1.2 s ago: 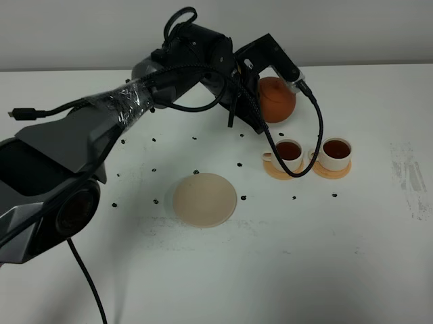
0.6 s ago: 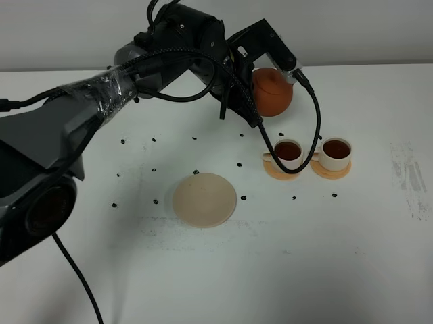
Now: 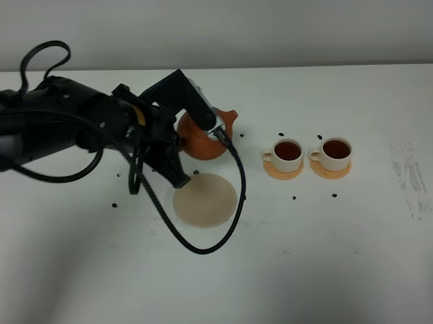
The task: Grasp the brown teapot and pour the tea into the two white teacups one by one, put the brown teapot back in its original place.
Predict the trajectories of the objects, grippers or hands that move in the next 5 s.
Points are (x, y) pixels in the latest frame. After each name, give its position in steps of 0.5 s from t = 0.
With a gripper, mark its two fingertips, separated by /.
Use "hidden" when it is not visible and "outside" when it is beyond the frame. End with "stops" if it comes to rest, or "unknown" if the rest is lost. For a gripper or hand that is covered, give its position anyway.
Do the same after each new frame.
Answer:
brown teapot: (202, 134) (196, 161) (190, 187) (194, 196) stops
black robot gripper: (183, 146)/(178, 141) (178, 172)/(173, 166) (173, 197)/(168, 192) (177, 206)/(172, 200) (178, 209)/(173, 203) (181, 210)/(173, 200) (168, 205)/(160, 188) (145, 194)/(143, 176) outside outside outside

